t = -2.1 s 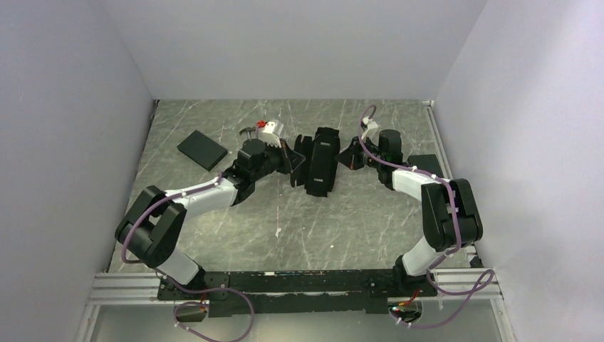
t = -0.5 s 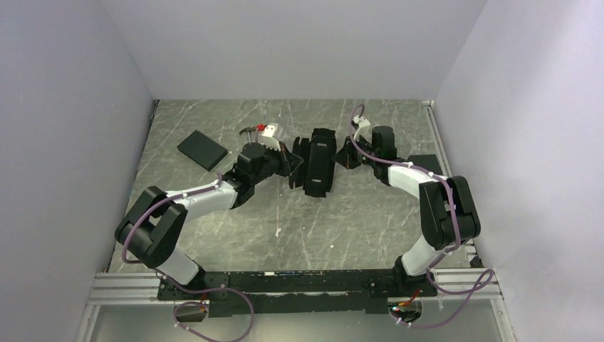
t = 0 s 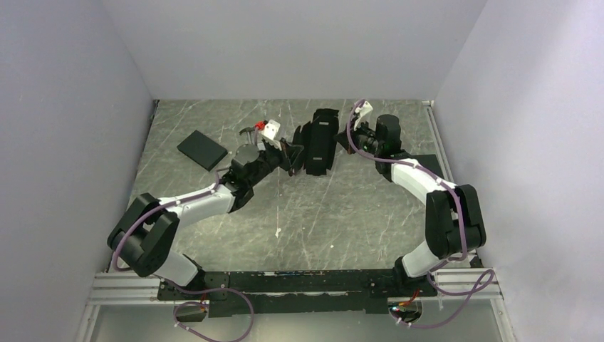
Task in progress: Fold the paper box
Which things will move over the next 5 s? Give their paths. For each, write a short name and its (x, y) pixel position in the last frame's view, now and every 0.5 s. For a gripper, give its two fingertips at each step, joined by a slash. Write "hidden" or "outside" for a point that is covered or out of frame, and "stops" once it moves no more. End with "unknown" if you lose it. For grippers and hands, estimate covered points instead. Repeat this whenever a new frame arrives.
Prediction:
black paper box: (316, 144) (315, 148) (312, 156) (311, 158) (313, 155) (316, 154) (313, 157) (310, 160) (310, 164) (313, 169) (315, 177)
robot's left gripper: (303, 146)/(303, 146) (304, 156)/(304, 156) (299, 162)/(299, 162) (298, 164)/(298, 164) (300, 164)/(300, 164) (306, 164)/(306, 164) (305, 166)/(305, 166) (300, 165)/(300, 165) (299, 166)/(299, 166) (299, 168)/(299, 168) (298, 172)/(298, 172)
robot's right gripper: (334, 137)/(334, 137) (331, 150)/(331, 150) (327, 155)/(328, 154) (323, 158)/(324, 157) (328, 150)/(328, 150) (331, 143)/(331, 143) (328, 152)/(328, 152) (322, 158)/(324, 157) (324, 166)/(326, 162) (330, 178)/(331, 170) (345, 185)/(345, 174)

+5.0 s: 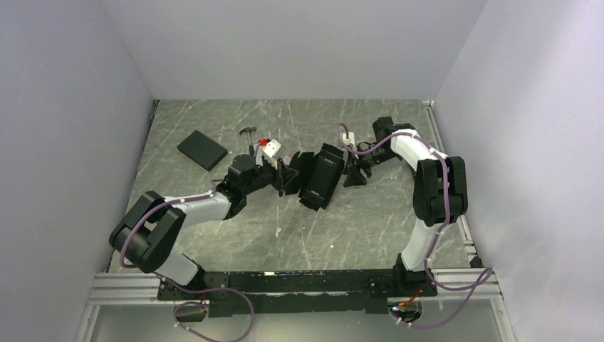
black paper box: (315, 177) (316, 180) (315, 183) (314, 185) (310, 188) (308, 192) (307, 194) (308, 195) (308, 198) stops
robot's left gripper: (298, 171)/(298, 171) (298, 173)/(298, 173) (299, 175)/(299, 175) (300, 176)/(300, 176) (300, 176)/(300, 176) (301, 179)/(301, 179) (301, 183)/(301, 183) (301, 184)/(301, 184) stops
robot's right gripper: (344, 185)/(344, 174) (356, 175)/(358, 159) (344, 173)/(343, 155) (343, 182)/(340, 162) (340, 182)/(338, 163) (337, 185)/(337, 168) (338, 192)/(337, 176) (339, 190)/(339, 174) (338, 193)/(337, 180) (337, 199)/(335, 188) (339, 201)/(338, 193)

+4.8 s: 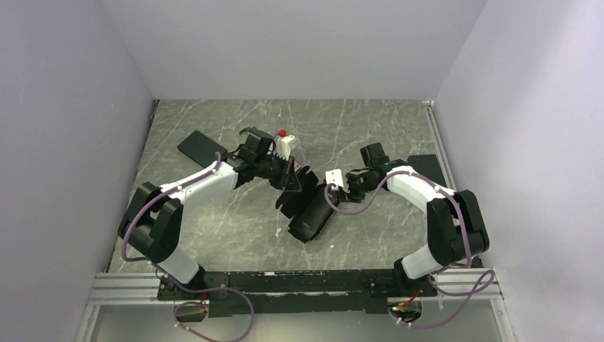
robot's right gripper: (339, 201)/(337, 192) (339, 200)/(338, 193) (338, 200)/(337, 195) (337, 200)/(337, 198) (339, 207)/(338, 201) (340, 213)/(337, 207) (344, 221)/(337, 211) (340, 221)/(335, 210) (337, 216)/(334, 209) (334, 214)/(333, 208) (333, 210)/(332, 205)

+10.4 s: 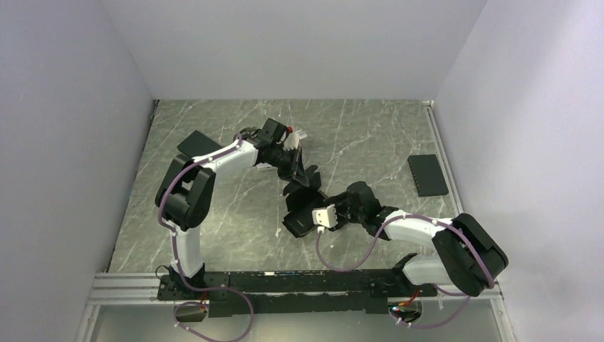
robot's left gripper: (309, 186)/(309, 186) (310, 186)/(310, 186) (312, 188)/(312, 188) (313, 189)/(313, 189) (314, 189)/(314, 189) (314, 190)/(314, 190) (314, 190)/(314, 190) (312, 190)/(315, 189) (308, 191)/(315, 190) (303, 191)/(316, 190) (300, 177)/(314, 180)
robot's right gripper: (330, 211)/(328, 198) (330, 210)/(328, 197) (329, 211)/(326, 199) (328, 212)/(325, 202) (327, 214)/(325, 206) (327, 214)/(326, 211) (328, 214)/(327, 213) stops

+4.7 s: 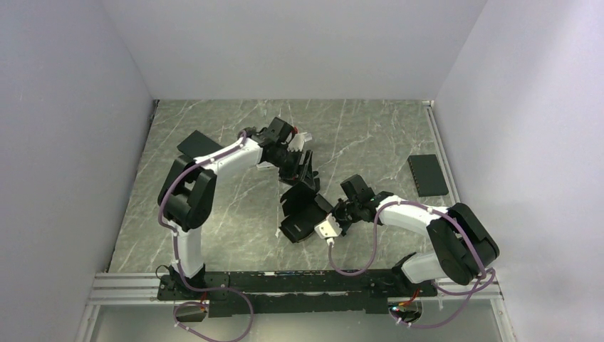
robot's left gripper: (301, 187)/(314, 188) (304, 161)/(316, 169) (326, 168)/(328, 182) (324, 178)/(323, 191) (329, 189)/(327, 199) (330, 180)/(327, 195) (333, 184)/(328, 198) (333, 182)/(328, 195) (334, 170)/(330, 186) (335, 167)/(329, 183) (334, 181)/(327, 194)

